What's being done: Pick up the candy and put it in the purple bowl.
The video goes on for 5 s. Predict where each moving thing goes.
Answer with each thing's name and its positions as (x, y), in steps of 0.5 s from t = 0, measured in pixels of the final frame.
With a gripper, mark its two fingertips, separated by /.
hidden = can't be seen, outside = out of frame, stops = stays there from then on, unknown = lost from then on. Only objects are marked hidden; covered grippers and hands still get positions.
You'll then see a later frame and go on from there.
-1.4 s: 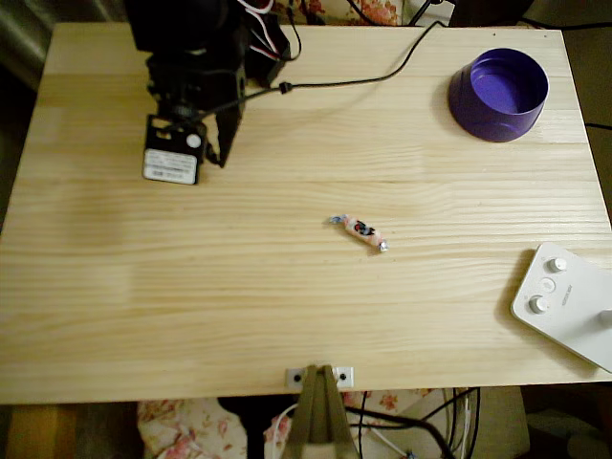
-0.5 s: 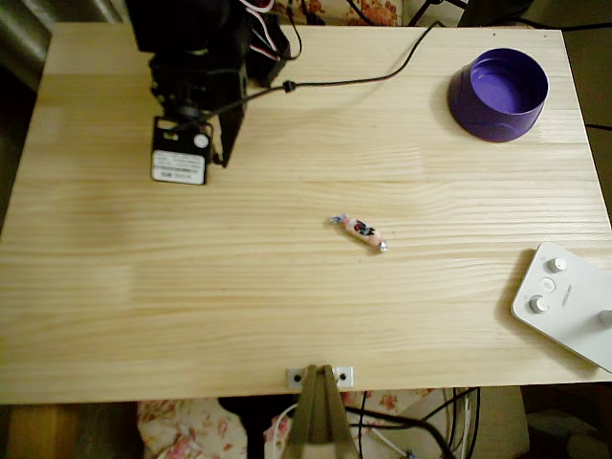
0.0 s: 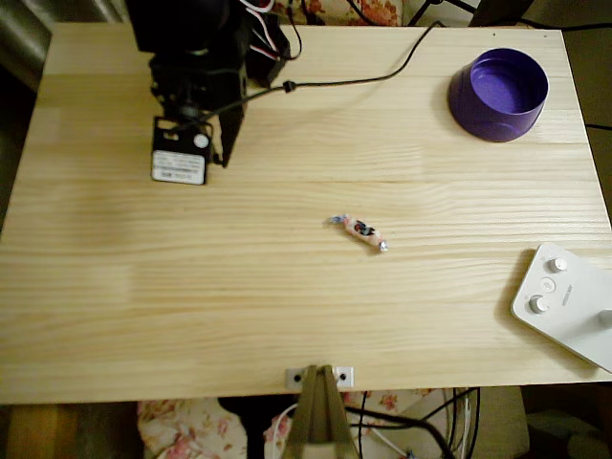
gripper: (223, 166)/(223, 166) (219, 166)/(219, 166) (216, 166)/(216, 166) (220, 164)/(220, 164) (208, 158)/(208, 158) (232, 165)/(232, 165) (292, 160)/(292, 160) (339, 154)/(339, 154) (367, 157)/(367, 157) (373, 183)/(373, 183) (374, 207)/(374, 207)

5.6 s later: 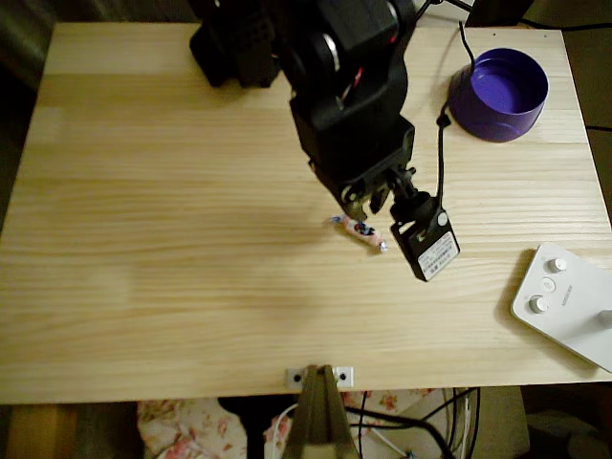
wrapped candy: (361, 231) (361, 231) (361, 231) (361, 231) (361, 231) (362, 231) (364, 230) (364, 229) (364, 227) (365, 215) (375, 185)
gripper: (372, 216)/(367, 219) (366, 203)/(338, 219) (377, 207)/(347, 226) (378, 212)/(348, 230) (377, 218)/(348, 235) (376, 225)/(351, 241) (368, 224)/(352, 235) (368, 224)/(358, 231) (366, 227)/(355, 233) (366, 214)/(355, 221) (376, 189)/(364, 197)

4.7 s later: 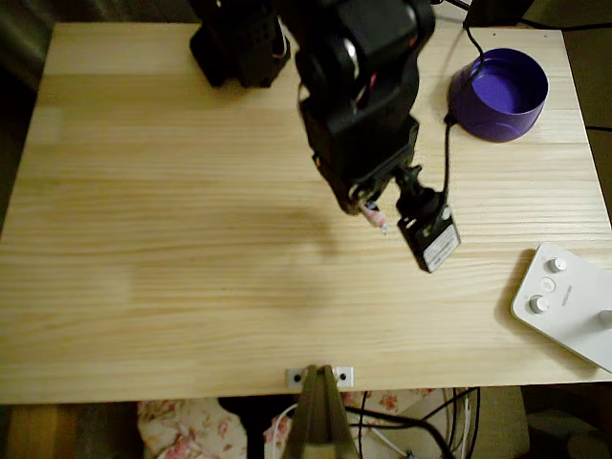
wrapped candy: (366, 208) (381, 170) (401, 116) (430, 41) hidden hidden hidden (528, 11) (537, 21) (533, 43) (516, 68)
gripper: (370, 205)/(358, 212) (383, 173)/(371, 182) (397, 120)/(385, 131) (433, 41)/(422, 54) outside outside outside outside/(532, 3) (547, 15)/(546, 28) (550, 32)/(550, 44) (549, 40)/(549, 52)

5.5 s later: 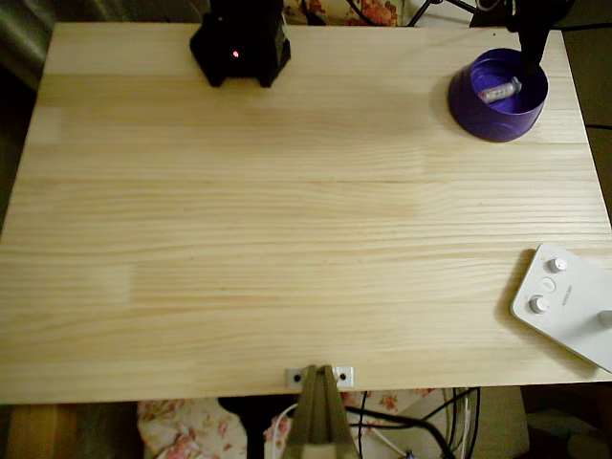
gripper: (538, 41)/(537, 66) (531, 43)/(529, 70) (537, 49)/(537, 53) (481, 99)/(481, 99) (400, 140)/(400, 141) (305, 169)/(305, 169) (221, 170)/(220, 170) (207, 168)/(207, 168) (218, 164)/(217, 164) stops

